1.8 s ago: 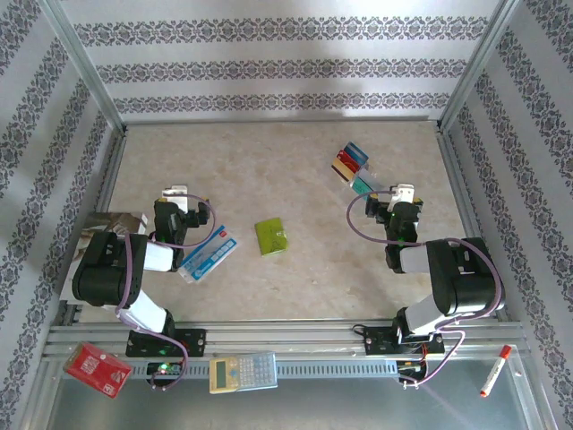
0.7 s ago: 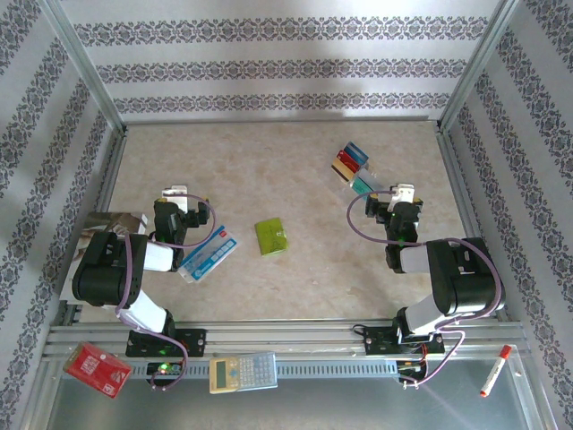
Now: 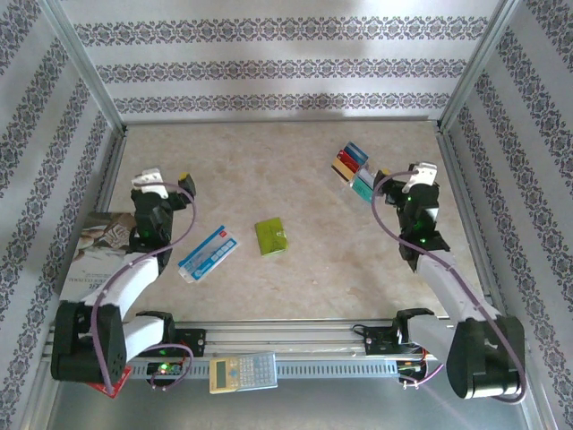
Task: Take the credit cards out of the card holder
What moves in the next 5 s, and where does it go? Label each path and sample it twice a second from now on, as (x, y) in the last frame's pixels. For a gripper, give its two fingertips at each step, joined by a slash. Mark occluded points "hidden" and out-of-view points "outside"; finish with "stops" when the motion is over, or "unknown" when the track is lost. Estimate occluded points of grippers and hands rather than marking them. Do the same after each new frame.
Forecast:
green card holder: (270, 236) (270, 236) (270, 236) (271, 237) (276, 241) (281, 245) stops
robot's left gripper: (149, 183)/(182, 176) (177, 187)/(204, 178) (178, 191)/(205, 183) (178, 193)/(205, 185) (187, 207)/(212, 194) (230, 238)/(250, 227) (259, 254)/(267, 249) (265, 252)/(273, 247) (270, 250)/(277, 245) (270, 244)/(278, 239) (263, 251)/(272, 245)
robot's right gripper: (386, 172)/(419, 179) (362, 173)/(392, 181) (282, 216)/(312, 208) (266, 239)/(289, 231) (269, 237)/(287, 234) (280, 244)/(298, 245) (285, 238)/(295, 238) (286, 243)/(292, 244) stops

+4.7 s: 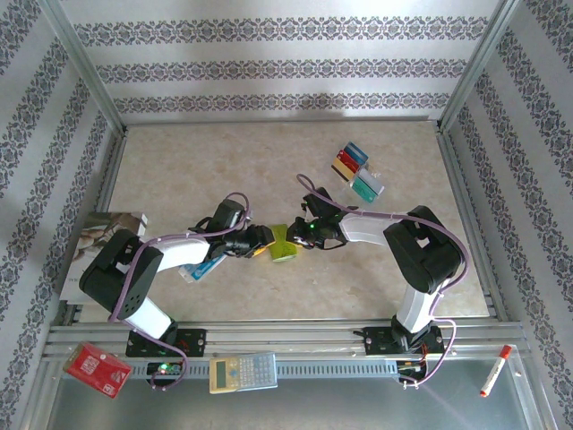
robot's right gripper: (288, 241)/(292, 243) (288, 241)/(293, 243) (288, 240)/(294, 242) (288, 225)/(300, 227) (283, 237)/(292, 237) (288, 236)/(295, 236) (287, 233)/(292, 233) (286, 237)/(292, 236) (286, 238)/(291, 238) (291, 235)/(292, 235) (311, 231)/(311, 231)

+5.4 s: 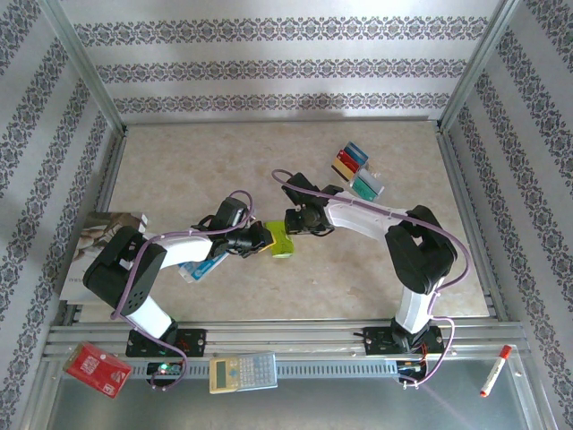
robot's left gripper: (272, 243)/(274, 243) (273, 243)/(274, 243) (273, 243)/(274, 243) (273, 243)/(274, 243) (268, 247)/(274, 244) (240, 232)/(256, 223) (227, 240)/(243, 229) (245, 244)/(256, 236) (263, 241)/(273, 234) (284, 233)/(293, 227) (289, 233)/(297, 228)
robot's right gripper: (291, 229)/(303, 229) (282, 236)/(294, 235) (291, 236)/(301, 235) (292, 237)/(299, 236) (294, 237)/(294, 237) (288, 224)/(289, 224) (274, 224)/(274, 224) (296, 229)/(296, 229) (303, 232)/(304, 232) (306, 234)/(311, 234) (331, 210)/(344, 212)

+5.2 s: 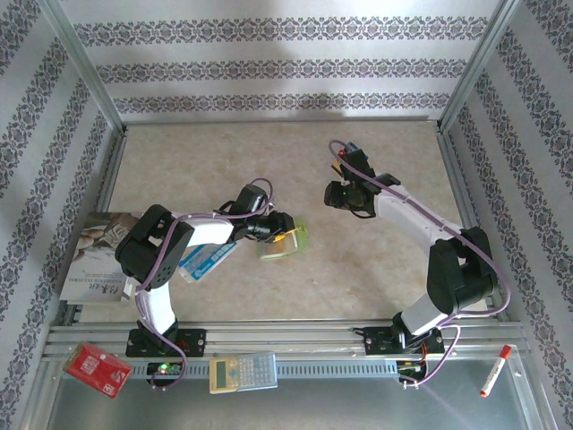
robot's left gripper: (288, 234)/(295, 229) (291, 229)/(299, 224) (295, 231)/(301, 226) (295, 229)/(302, 224) (276, 222)/(286, 215) (248, 239)/(257, 230) (249, 240)/(258, 231) (262, 239)/(268, 233) (263, 235)/(268, 231) (267, 231)/(273, 226) (275, 231)/(281, 226)
robot's right gripper: (330, 199)/(343, 201) (316, 208)/(328, 211) (304, 233)/(311, 234) (298, 238)/(301, 239) (301, 241)/(305, 242) (283, 235)/(292, 234) (283, 241)/(295, 239) (287, 241)/(295, 240) stops

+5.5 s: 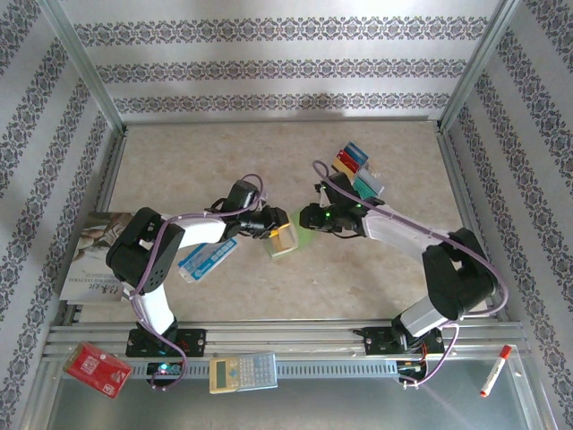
robot's left gripper: (283, 228)/(290, 224) (298, 227)/(305, 221) (299, 225)/(303, 221) (286, 223)/(289, 221) (273, 235)/(276, 233) (273, 237)/(276, 235) (267, 237)/(271, 234) (262, 229)/(266, 226) (267, 235)/(272, 232) stops
robot's right gripper: (302, 222)/(310, 223) (312, 216)/(320, 217) (307, 232)/(311, 232) (308, 227)/(312, 228) (292, 216)/(299, 216) (297, 215)/(304, 215) (304, 230)/(310, 230) (303, 233)/(309, 234) (288, 223)/(297, 225) (290, 234)/(302, 235) (293, 235)/(301, 236)

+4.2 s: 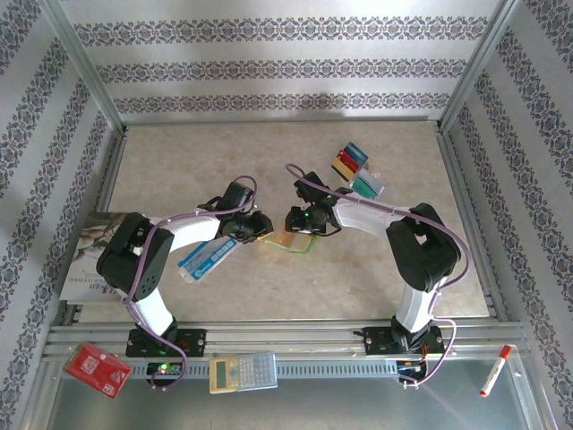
robot's left gripper: (267, 234)/(272, 232) (268, 234)/(274, 231) (271, 236)/(277, 234) (271, 239)/(278, 235) (273, 237)/(280, 233) (275, 236)/(282, 232) (276, 236)/(280, 233) (278, 236)/(282, 234) (278, 237)/(281, 235) (279, 234)/(283, 232) (282, 236)/(287, 234)

